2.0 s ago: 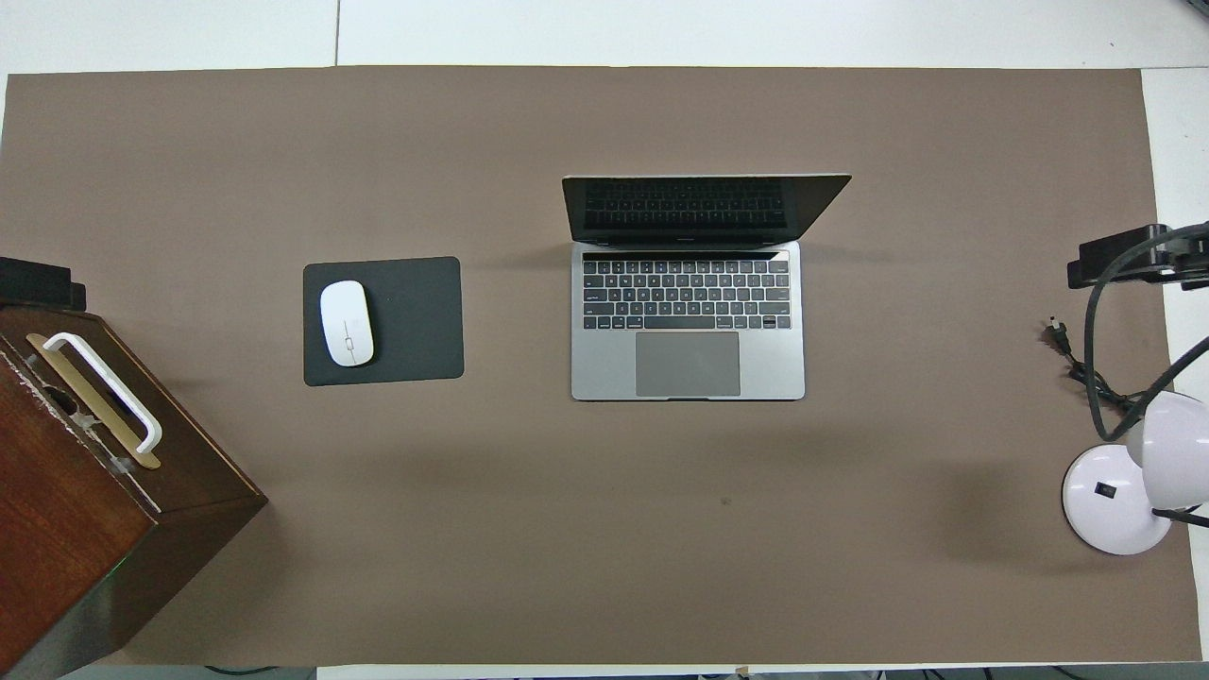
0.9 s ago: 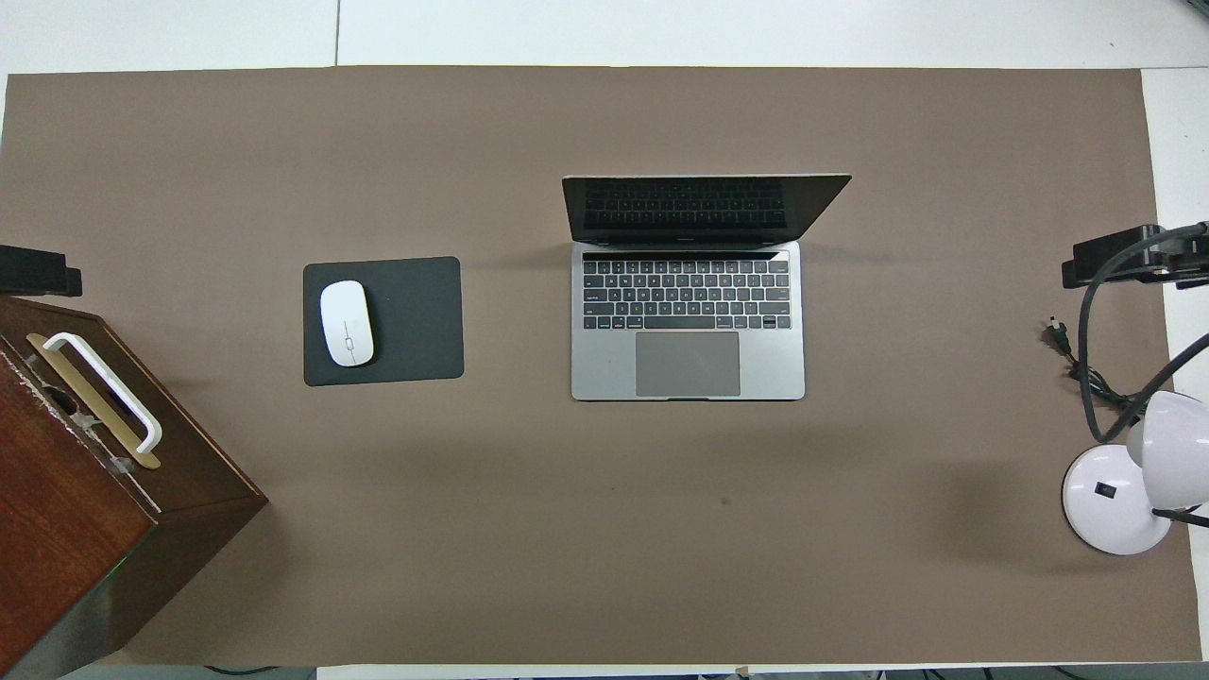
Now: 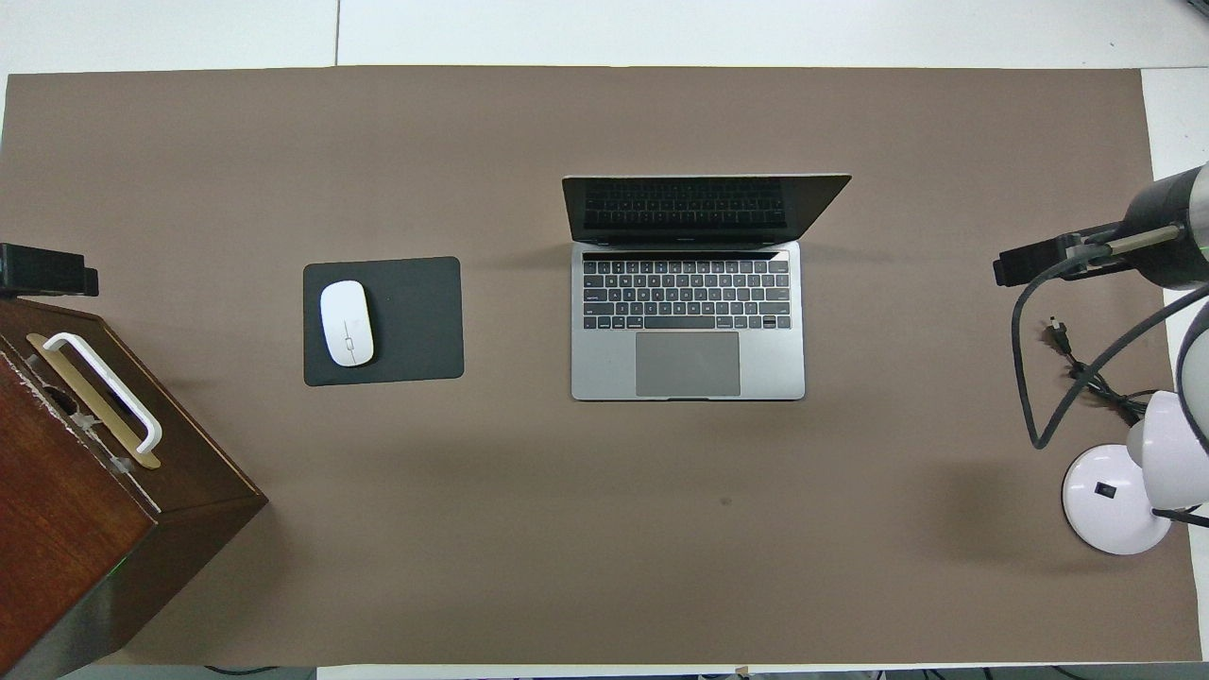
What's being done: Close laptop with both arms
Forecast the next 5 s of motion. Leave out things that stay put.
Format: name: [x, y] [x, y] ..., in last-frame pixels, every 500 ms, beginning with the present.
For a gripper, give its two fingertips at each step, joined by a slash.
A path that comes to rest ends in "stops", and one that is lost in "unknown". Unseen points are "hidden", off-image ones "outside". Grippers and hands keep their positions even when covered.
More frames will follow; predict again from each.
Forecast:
robot's left gripper: [81, 280]/outside [83, 280]/outside [74, 284]/outside [82, 288]/outside [80, 288]/outside [83, 290]/outside [82, 293]/outside [101, 291]/outside [222, 298]/[189, 299] [322, 307]/[321, 307] [449, 321]/[448, 320]
robot's right gripper: [1101, 254]/[1004, 271] [1077, 232]/[981, 251] [1030, 199]/[939, 216] [964, 146]/[879, 167] [905, 100]/[832, 118] [828, 91]/[819, 93] [784, 94]/[783, 94] [776, 94]/[775, 94] [756, 105]/[756, 105] [740, 148]/[739, 149] [741, 165]/[741, 165]

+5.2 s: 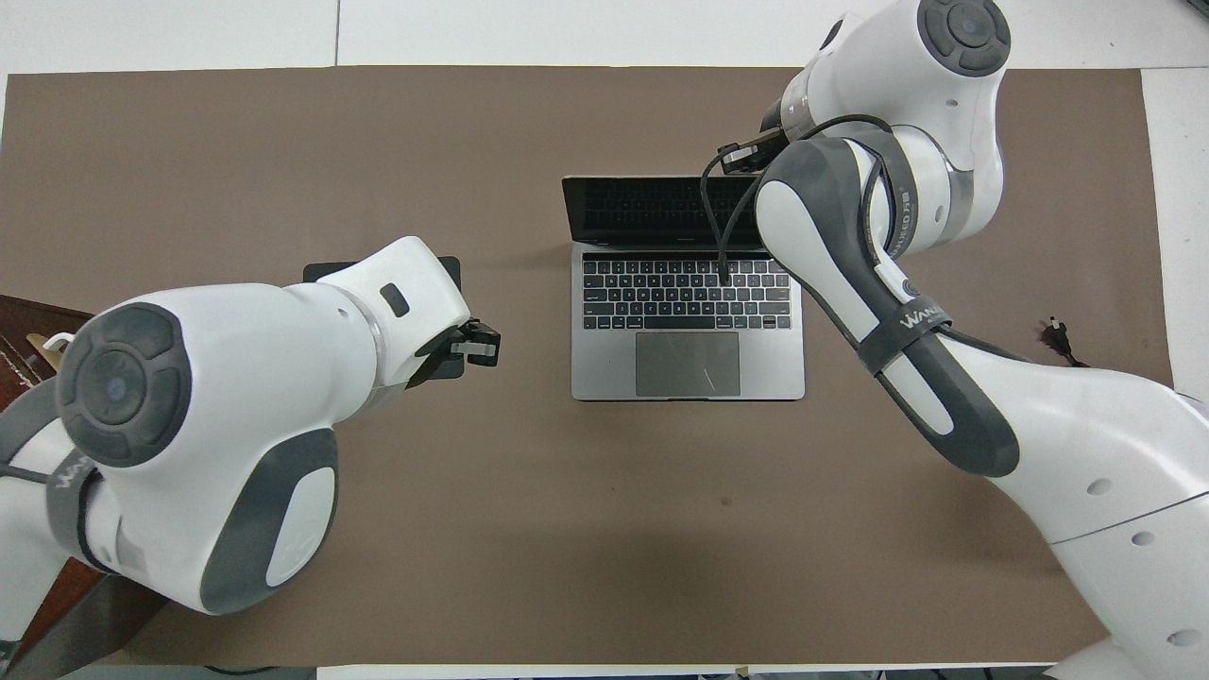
silver laptop: [693, 283] [693, 283] [693, 283] [693, 287] [693, 287] [693, 288] [693, 296] [692, 309] [691, 318] stops
robot's left gripper: [482, 322]/[481, 322] [566, 328]/[566, 328] [589, 343]/[588, 342] [608, 363]/[608, 363] [596, 372]/[596, 371] [596, 371]/[595, 371] stops
robot's right gripper: [741, 166]/[741, 166] [742, 166]/[742, 167] [742, 169]/[741, 169] [742, 173]/[741, 173] [742, 175]/[741, 175] [741, 176]/[741, 176] [741, 194]/[740, 195] [743, 226]/[742, 226] [743, 259]/[742, 259] [745, 284]/[745, 284] [744, 294]/[744, 294]

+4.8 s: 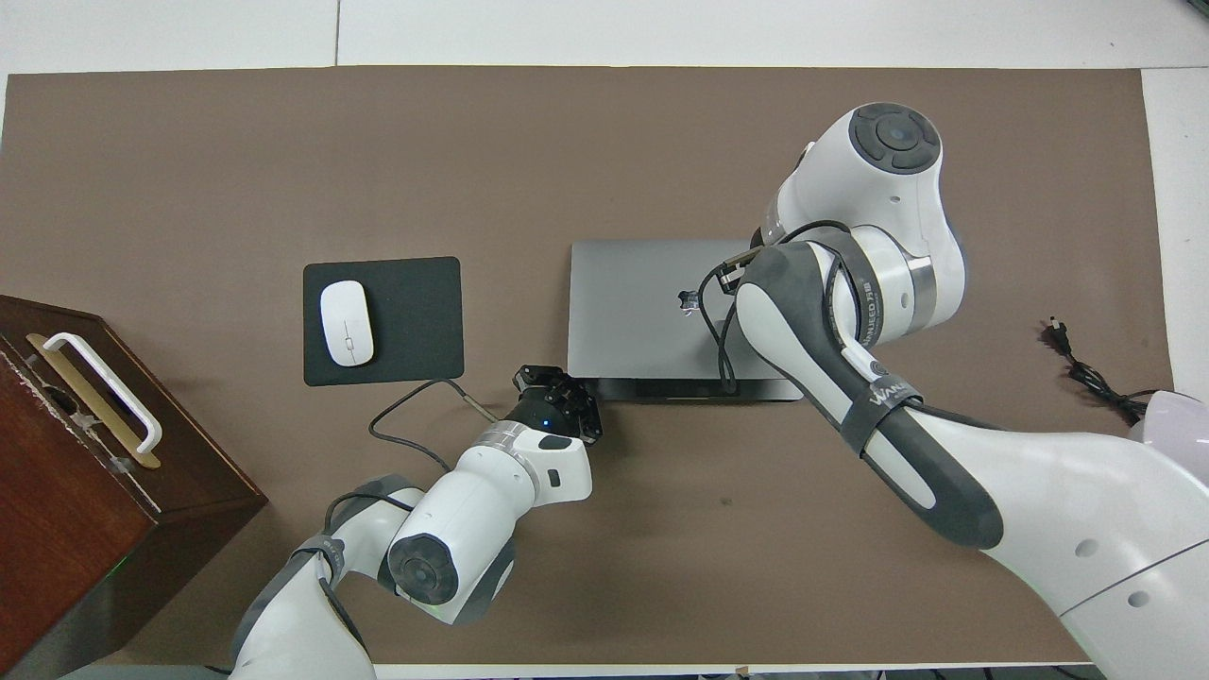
robot's left gripper: [587, 368]/[586, 368] [587, 368]/[586, 368] [587, 368]/[586, 368] [587, 368]/[586, 368] [587, 368]/[586, 368] [584, 371]/[583, 370] [561, 403]/[561, 403] [516, 417]/[515, 417] [441, 409]/[440, 408] [337, 395]/[314, 386] [278, 370]/[191, 364]
robot's right gripper: [745, 291]/[744, 292] [745, 298]/[744, 298] [743, 300]/[743, 301] [755, 294]/[755, 294] [834, 282]/[818, 287] [952, 286]/[869, 308] [962, 293]/[878, 313] [1032, 284]/[942, 297] [1039, 283]/[947, 296] [1042, 287]/[950, 300] [1047, 296]/[955, 309]

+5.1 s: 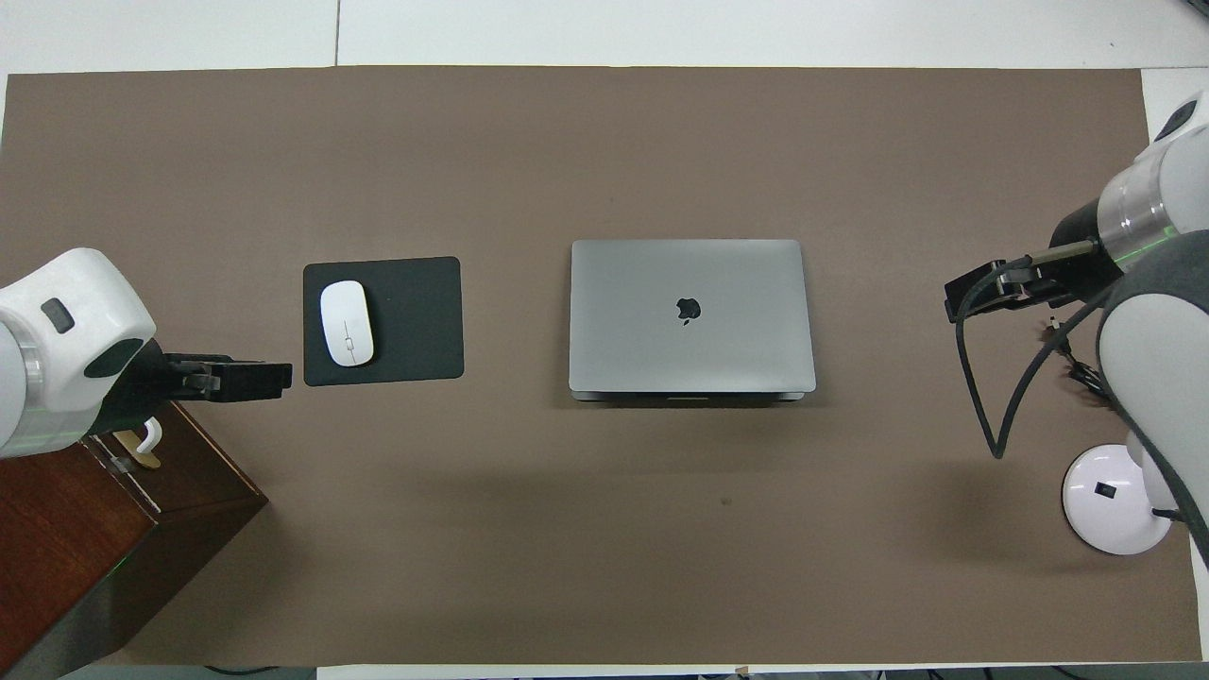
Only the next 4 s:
robot's left gripper: [256, 363]/[169, 363] [114, 320]/[13, 330] [91, 300]/outside [88, 293]/outside [126, 298]/[25, 306] stops
robot's right gripper: [1051, 296]/[958, 309] [1075, 292]/[978, 306] [1080, 291]/[984, 304] [1105, 292]/[1008, 301] [1114, 292]/[1016, 300] stops

